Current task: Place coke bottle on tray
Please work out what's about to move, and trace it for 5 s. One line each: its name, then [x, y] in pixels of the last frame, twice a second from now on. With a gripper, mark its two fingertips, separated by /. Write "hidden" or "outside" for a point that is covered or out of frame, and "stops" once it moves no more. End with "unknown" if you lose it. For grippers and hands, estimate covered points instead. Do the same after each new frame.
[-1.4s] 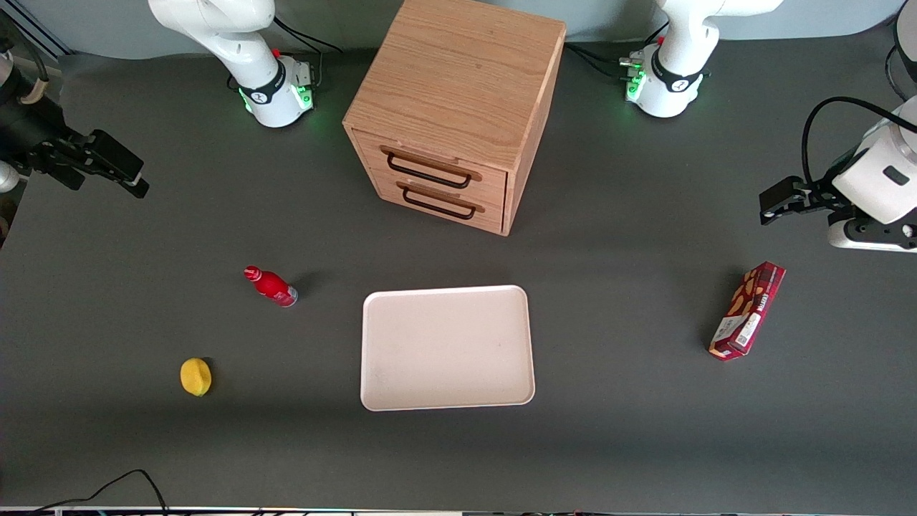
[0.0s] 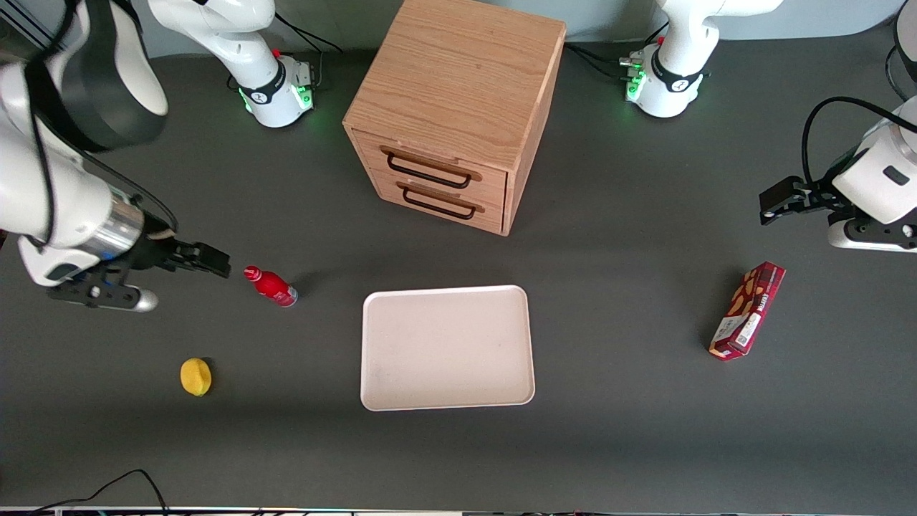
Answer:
red coke bottle: [272, 287] [272, 287] [272, 287] [272, 287] [270, 288] [265, 291] [290, 308] [342, 343] [366, 364] [376, 375] [381, 379]
gripper: [178, 267]/[227, 272] [229, 281]/[271, 286] [240, 278]/[279, 282] [238, 273]/[274, 277] [251, 276]/[264, 278] [217, 267]/[233, 268] [270, 285]/[288, 283] [318, 331]/[333, 331] [342, 353]/[356, 353] [360, 365]/[374, 364] [358, 367]/[372, 367]

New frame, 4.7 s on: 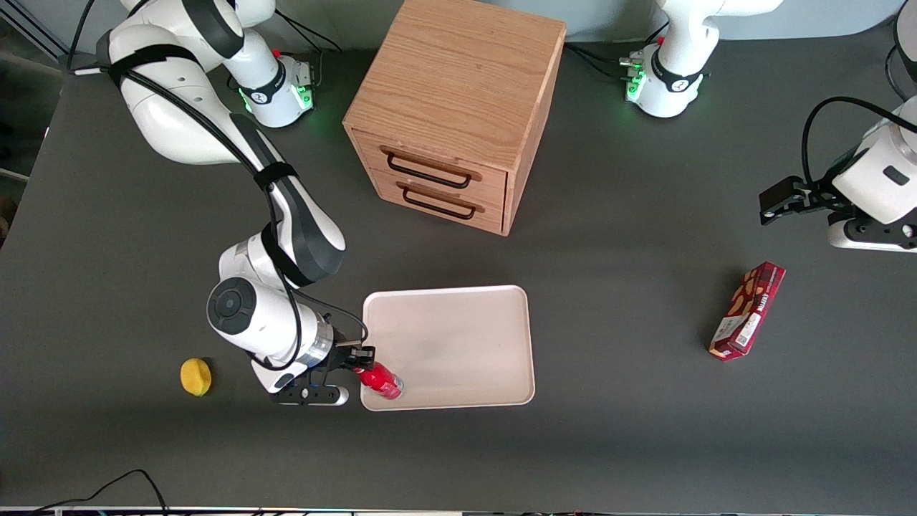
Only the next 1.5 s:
gripper: [358, 367]/[372, 367] [353, 368]/[375, 368] [317, 373]/[363, 373] [174, 266]/[231, 268]

